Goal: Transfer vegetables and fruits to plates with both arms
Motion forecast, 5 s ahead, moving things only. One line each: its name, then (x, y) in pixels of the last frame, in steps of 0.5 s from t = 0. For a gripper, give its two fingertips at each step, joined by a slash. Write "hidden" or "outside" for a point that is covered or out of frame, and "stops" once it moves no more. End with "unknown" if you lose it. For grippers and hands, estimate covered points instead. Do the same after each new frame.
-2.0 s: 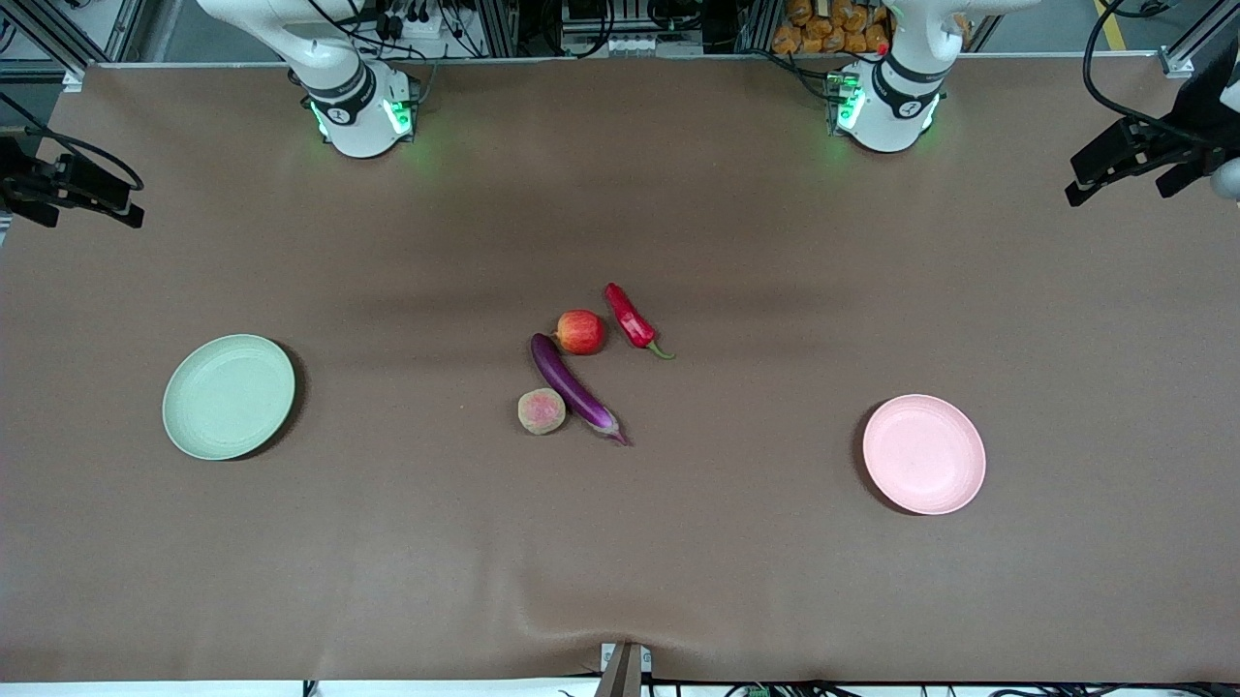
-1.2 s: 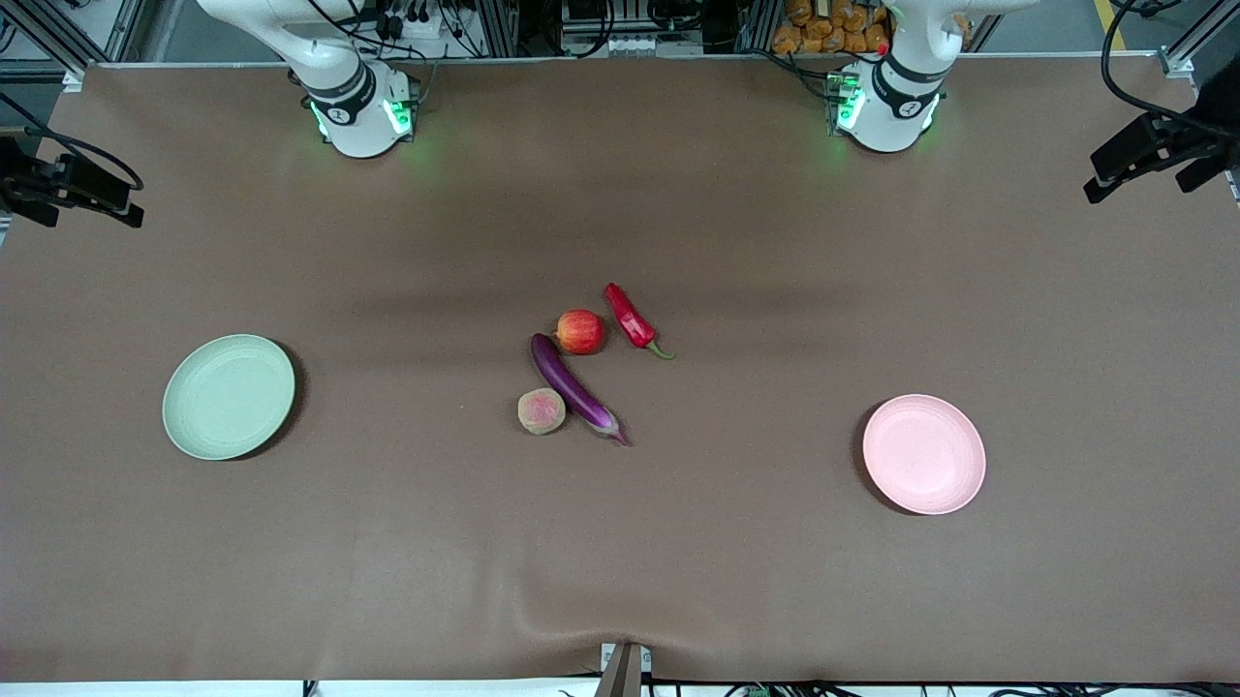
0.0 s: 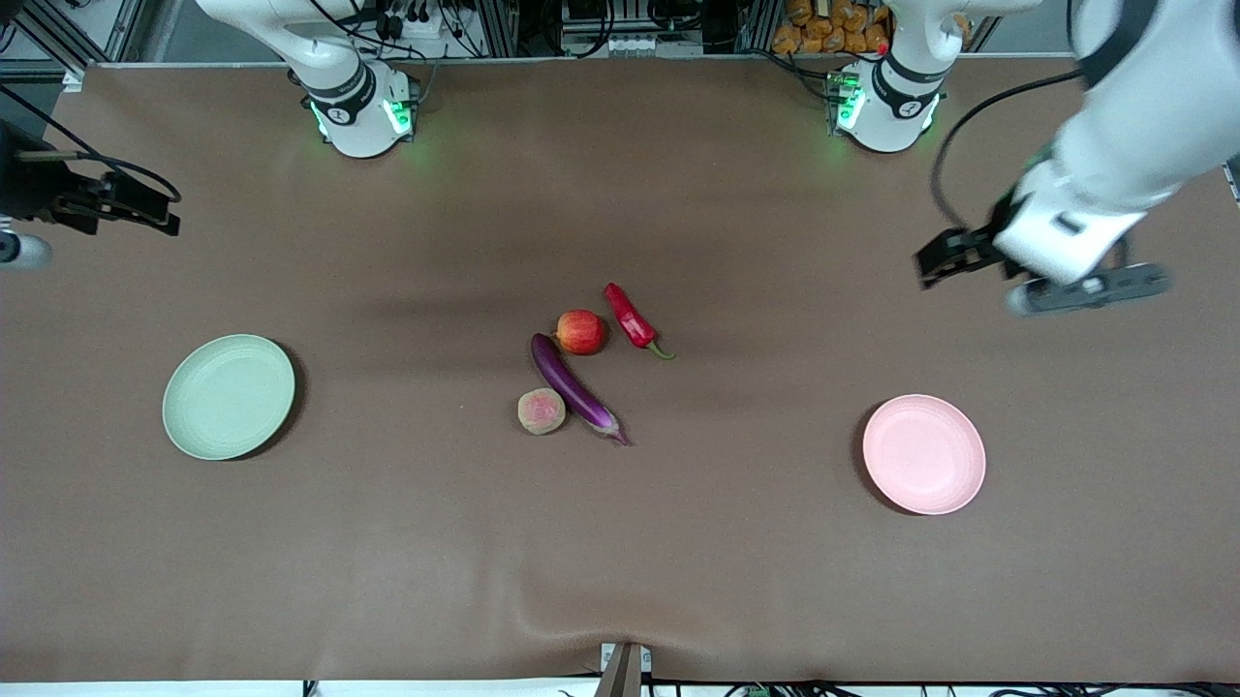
red chili pepper: (634, 319) (634, 319) (634, 319) (634, 319) hidden (670, 358) (818, 408) (905, 444) (932, 464) hidden hidden
pink-green peach: (541, 410) (541, 410) (541, 410) (541, 410) (541, 410) (541, 410) (541, 410) (543, 410) (511, 413) (379, 405) (264, 393)
robot's left gripper: (924, 285)/(998, 274) (718, 340)/(773, 312) (643, 353)/(684, 321) (625, 350)/(661, 317) (622, 340)/(644, 320) (674, 372)/(689, 358) (822, 434)/(839, 419) (926, 479)/(944, 466) (942, 493)/(970, 477) (904, 499)/(950, 472) (704, 452)/(745, 419)
robot's right gripper: (102, 228)/(177, 228) (183, 251)/(248, 254) (258, 281)/(313, 293) (334, 316)/(378, 335) (413, 336)/(443, 366) (484, 373)/(510, 411) (509, 387)/(535, 424) (530, 393)/(557, 427) (518, 401)/(540, 431) (368, 395)/(398, 421) (213, 388)/(248, 400)

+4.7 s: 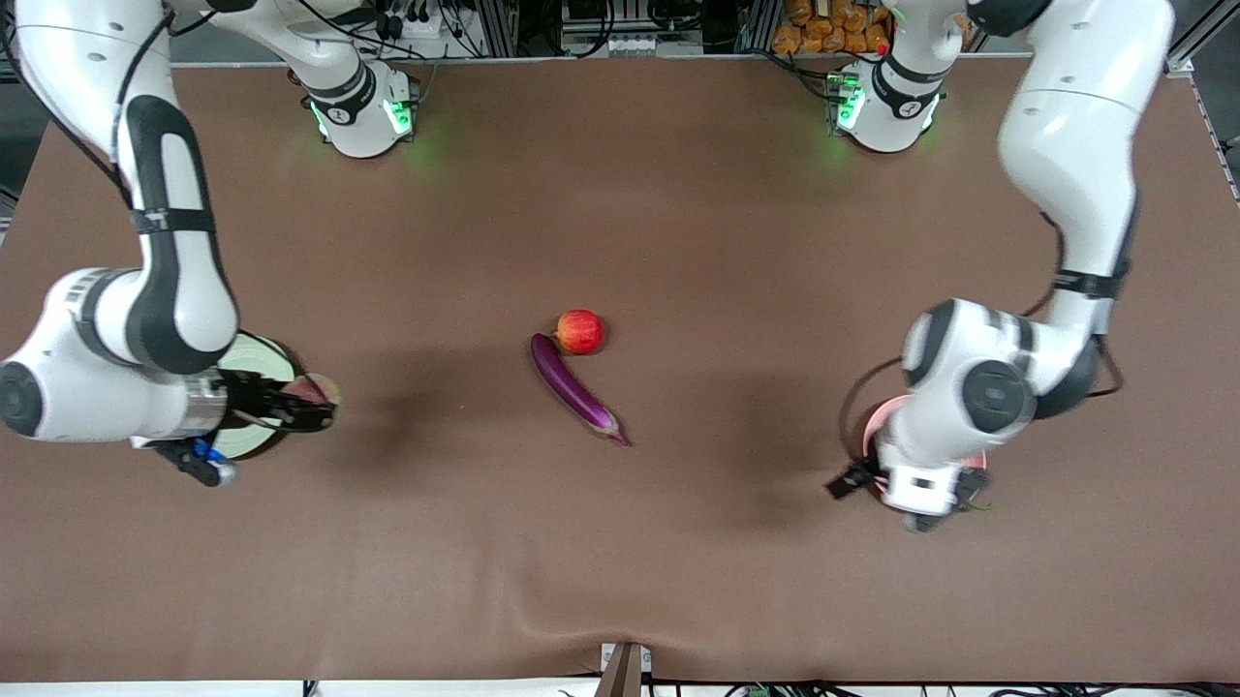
purple eggplant: (575, 389) (575, 389) (575, 389) (575, 389) (616, 428) (736, 473) (928, 503) (947, 491) (924, 474) (911, 472) (909, 476)
pink-green peach: (312, 399) (232, 389) (202, 393) hidden hidden (201, 397) stops
red pomegranate: (579, 331) (579, 331) (579, 331) (579, 331) (579, 331) (579, 331) (579, 331) (585, 332) (587, 334) (546, 346) (413, 371)
robot's left gripper: (835, 488)/(877, 456) (647, 438)/(686, 407) (584, 418)/(619, 389) (566, 413)/(592, 393) (577, 435)/(591, 422) (747, 521)/(758, 504) (947, 543)/(962, 530) (962, 525)/(978, 515) (923, 498)/(936, 486) (915, 497)/(930, 483) (943, 513)/(978, 477)
robot's right gripper: (298, 390)/(333, 410) (196, 385)/(229, 394) (175, 383)/(212, 389) (235, 388)/(273, 396) (384, 360)/(419, 376) (507, 335)/(544, 355) (561, 311)/(604, 329) (563, 318)/(607, 335) (572, 319)/(607, 332) (541, 329)/(577, 344) (398, 361)/(438, 376)

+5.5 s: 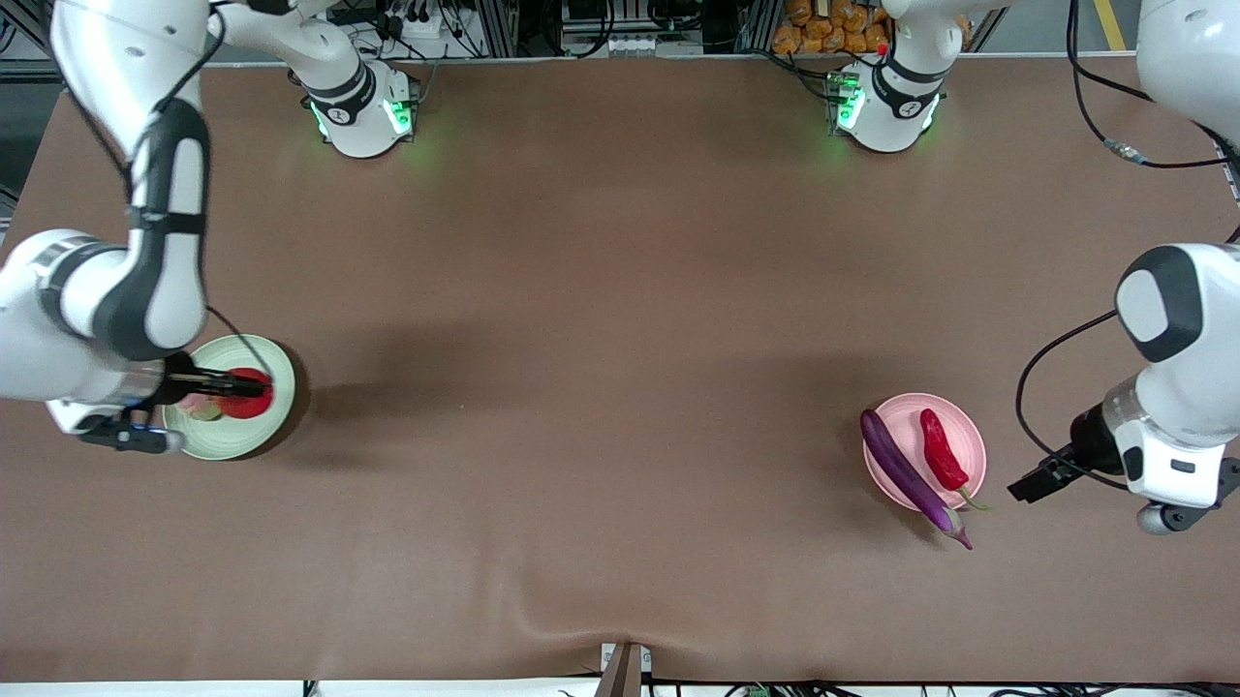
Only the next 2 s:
red pomegranate: (244, 393) (250, 415) stops
robot's left gripper: (1018, 494)/(1062, 460) (1081, 442)/(1146, 422) (1106, 389)/(1179, 369) (1072, 278)/(1153, 261) (1045, 208)/(1123, 195)
robot's right gripper: (221, 384)/(262, 390) (216, 405)/(258, 409) (211, 396)/(257, 397) (202, 358)/(247, 351) (160, 327)/(220, 318)

